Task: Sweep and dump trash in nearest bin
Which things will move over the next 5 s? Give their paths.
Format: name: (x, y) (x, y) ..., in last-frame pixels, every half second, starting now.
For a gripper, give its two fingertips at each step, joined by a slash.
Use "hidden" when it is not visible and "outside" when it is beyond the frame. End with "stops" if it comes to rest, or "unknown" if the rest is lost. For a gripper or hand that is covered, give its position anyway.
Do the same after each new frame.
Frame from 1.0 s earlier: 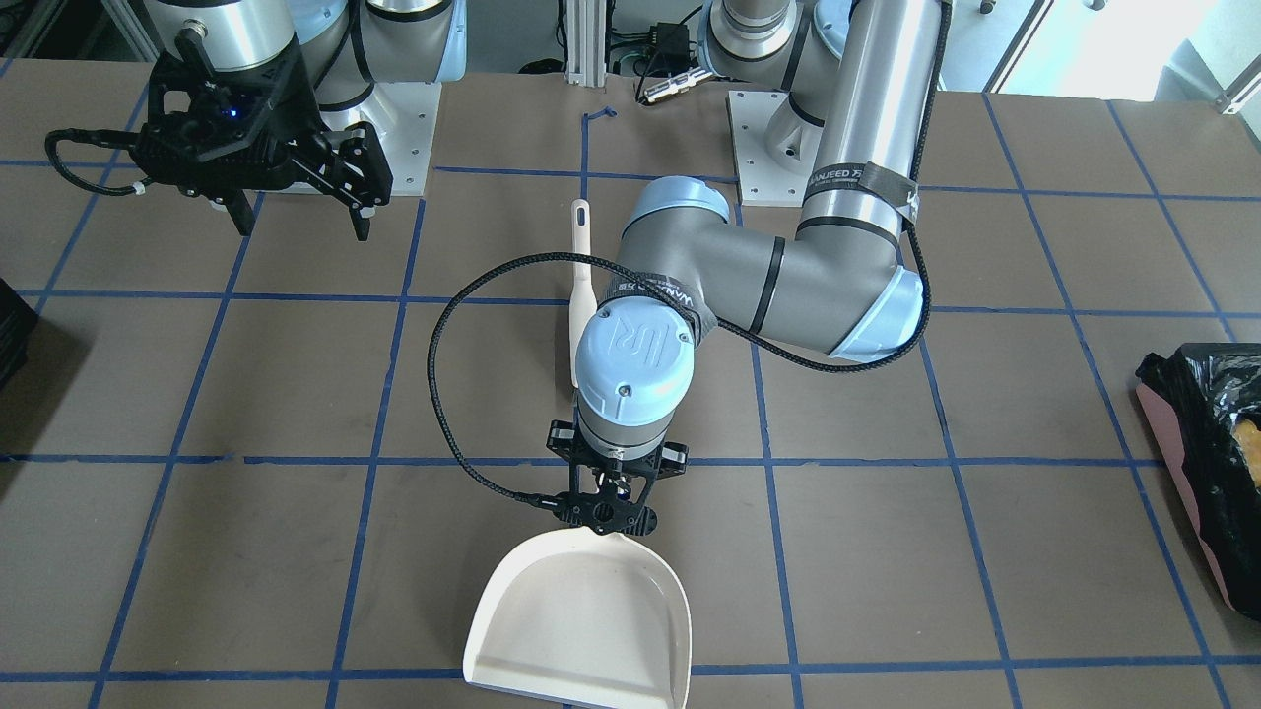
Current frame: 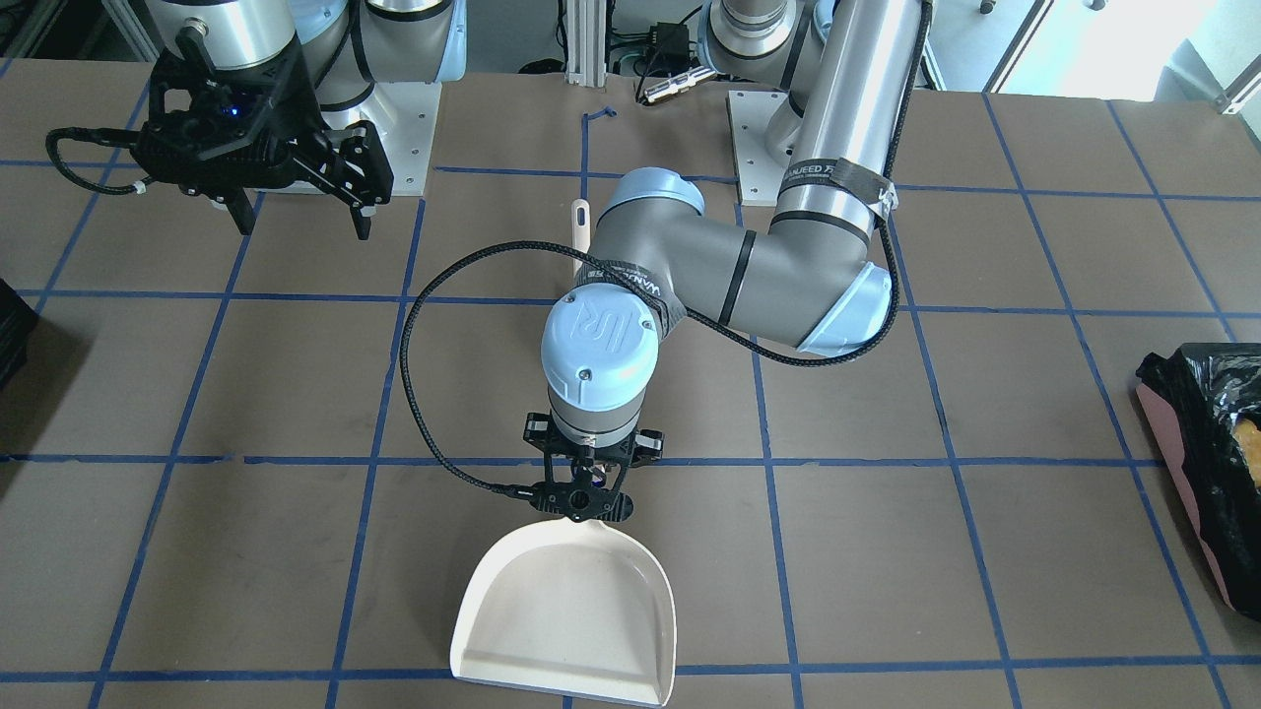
robot's left gripper: (604, 460)/(577, 456) (601, 460)/(573, 456) (608, 461)/(563, 454) (621, 461)/(550, 451) (669, 462)/(587, 454) (755, 455)/(667, 455) (851, 424)/(759, 434) (925, 378)/(827, 395) (889, 283)/(791, 291) (885, 254)/(790, 262) (889, 256)/(794, 264)

